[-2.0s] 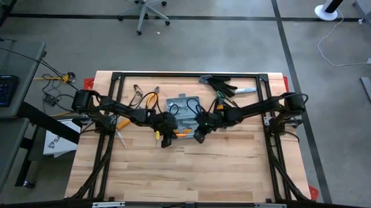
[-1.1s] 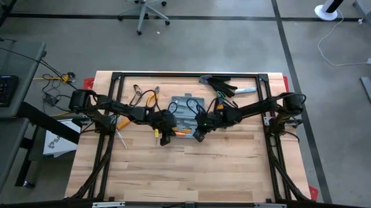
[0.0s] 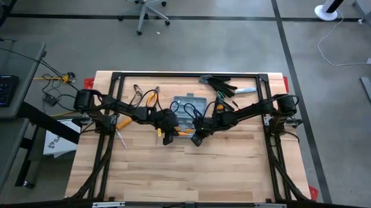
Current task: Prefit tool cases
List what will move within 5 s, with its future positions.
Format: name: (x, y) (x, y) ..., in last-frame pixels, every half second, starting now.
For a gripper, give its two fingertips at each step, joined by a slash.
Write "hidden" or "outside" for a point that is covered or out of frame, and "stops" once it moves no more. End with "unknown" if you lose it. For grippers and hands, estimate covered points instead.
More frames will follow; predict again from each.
robot's left gripper: (177, 136)/(177, 136) (179, 135)/(179, 135) (179, 134)/(179, 134) (179, 135)/(179, 135) (181, 137)/(181, 137) (182, 138)/(182, 138) (183, 135)/(183, 135) (184, 136)/(184, 136) stops
robot's right gripper: (196, 136)/(196, 136) (198, 137)/(198, 137) (199, 132)/(199, 132) (202, 135)/(202, 135) (203, 133)/(203, 133) (188, 134)/(188, 134) (188, 132)/(188, 132) (187, 136)/(187, 136) (183, 135)/(183, 135) (185, 138)/(185, 138) (185, 138)/(185, 138)

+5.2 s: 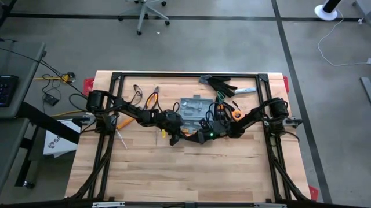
robot's right gripper: (185, 138)/(185, 138) (185, 138)/(185, 138) (185, 134)/(185, 134) (189, 133)/(189, 133) (191, 134)/(191, 134) (190, 139)/(190, 139) (195, 133)/(195, 133) (203, 132)/(203, 132) (202, 134)/(202, 134) (205, 131)/(205, 131) (206, 132)/(206, 132)

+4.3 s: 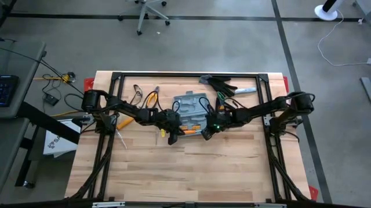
robot's left gripper: (184, 134)/(184, 134) (184, 134)/(184, 134) (184, 133)/(184, 134) (181, 133)/(181, 135) (179, 129)/(179, 133) (164, 124)/(165, 128) (163, 124)/(165, 128) (164, 112)/(166, 115) (139, 113)/(142, 116) (137, 115)/(140, 118) (135, 117)/(138, 119)
robot's right gripper: (205, 130)/(205, 130) (206, 132)/(206, 132) (206, 133)/(206, 133) (204, 131)/(204, 131) (201, 125)/(201, 125) (209, 110)/(209, 110) (220, 114)/(220, 114) (221, 115)/(221, 115) (222, 109)/(222, 109) stops

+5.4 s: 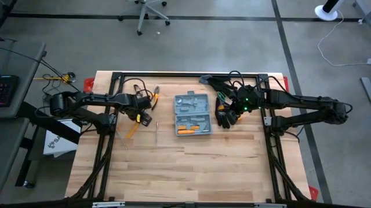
orange-handled claw hammer: (137, 125) (146, 129) (155, 134) (161, 138) (160, 142) (158, 145) (158, 146) (158, 148) (159, 151) (163, 154) (166, 158)
robot's left gripper: (139, 123)/(140, 123) (149, 115)/(150, 115) (167, 122)/(168, 122) (167, 137)/(167, 137) (162, 132)/(165, 134) (157, 141)/(159, 145) (150, 142)/(152, 148) (146, 147)/(149, 151) (157, 157)/(157, 157) (160, 150)/(160, 151) (174, 158)/(174, 161)

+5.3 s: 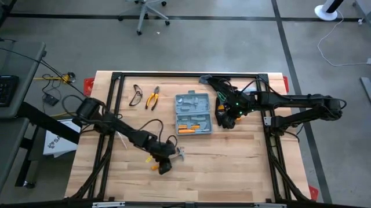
orange-handled claw hammer: (168, 160) (167, 155) (167, 150) (166, 148) (166, 148) (166, 149) (165, 153) (168, 161) (168, 162) (168, 162) (167, 157)
robot's left gripper: (170, 165)/(171, 167) (168, 154)/(168, 155) (171, 148)/(171, 148) (168, 144)/(168, 148) (165, 146)/(164, 152) (162, 148)/(162, 151) (162, 152)/(162, 153) (164, 147)/(164, 147) (165, 158)/(165, 159) (163, 158)/(165, 164) (161, 156)/(162, 158)

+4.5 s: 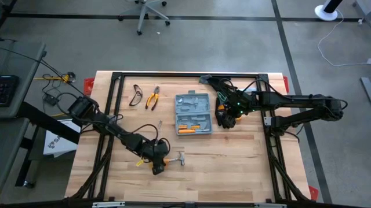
robot's left gripper: (163, 158)/(165, 164) (161, 156)/(162, 158) (161, 152)/(161, 152) (161, 148)/(161, 148) (168, 154)/(169, 156) (168, 157)/(169, 159) (169, 161)/(170, 163) (168, 161)/(169, 168) (168, 158)/(169, 165) stops
robot's right gripper: (224, 113)/(224, 113) (224, 112)/(224, 112) (224, 112)/(224, 112) (224, 112)/(224, 112) (224, 113)/(224, 113) (221, 127)/(221, 127) (222, 136)/(222, 136) (210, 142)/(210, 142) (188, 155)/(188, 155) (185, 160)/(185, 160) (188, 160)/(188, 160)

